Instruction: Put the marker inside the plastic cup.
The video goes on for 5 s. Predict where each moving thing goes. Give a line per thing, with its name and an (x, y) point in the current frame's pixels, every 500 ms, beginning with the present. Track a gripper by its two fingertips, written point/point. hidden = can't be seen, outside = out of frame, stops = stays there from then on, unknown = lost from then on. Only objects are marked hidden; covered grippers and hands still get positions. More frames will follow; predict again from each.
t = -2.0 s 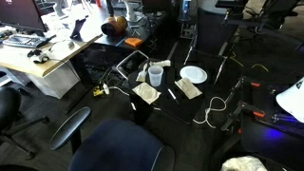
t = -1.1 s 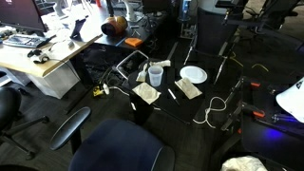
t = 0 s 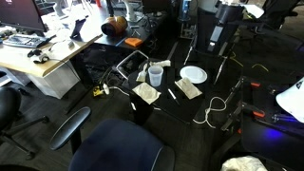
gripper: (213, 44)/(210, 50) (203, 59)/(196, 65) (200, 63)/(192, 70) (200, 68)/(192, 75) (194, 79)/(187, 87) (187, 85)/(178, 92) (182, 88)/(172, 94) (181, 90)/(170, 96) (181, 91)/(169, 97) (180, 91)/(168, 95) (177, 91)/(167, 95)

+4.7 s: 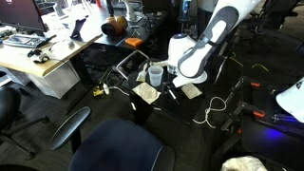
black and white marker: (174, 97) (174, 97) (175, 96) (176, 95) (187, 85) (191, 69) (186, 51) (183, 39) (177, 44) (171, 49) (165, 51)
gripper: (179, 90)/(167, 95) (175, 92)/(168, 95) (171, 92)/(170, 93) (173, 90)/(171, 91) (180, 80)/(179, 81) (182, 64)/(180, 65) (179, 48)/(178, 49) (177, 37)/(176, 38) (177, 37)/(176, 39) (165, 46)/(165, 47) (158, 50)/(157, 51)

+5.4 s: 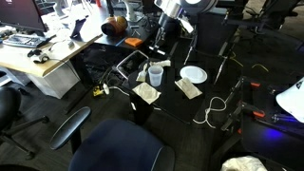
black and white marker: (160, 52) (157, 50) (152, 50) (150, 51) (149, 52) (150, 53) (152, 55) (152, 60) (153, 63) (154, 66) (154, 69)
gripper: (154, 49)/(154, 50) (151, 48)/(152, 49) (146, 46)/(147, 47) (145, 48)/(146, 49) (144, 49)/(145, 51) (147, 49)/(149, 50) (149, 52)/(150, 53) (148, 56)/(150, 57) (149, 60)/(150, 60) (151, 64)/(152, 64) (152, 67)/(153, 68)

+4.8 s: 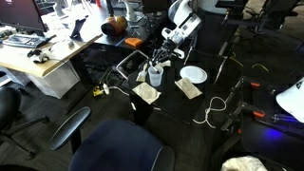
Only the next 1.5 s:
black and white marker: (154, 68) (154, 71) (154, 73) (154, 76)
gripper: (151, 66)/(153, 66) (151, 67)/(154, 69) (149, 62)/(157, 67) (148, 53)/(157, 59)

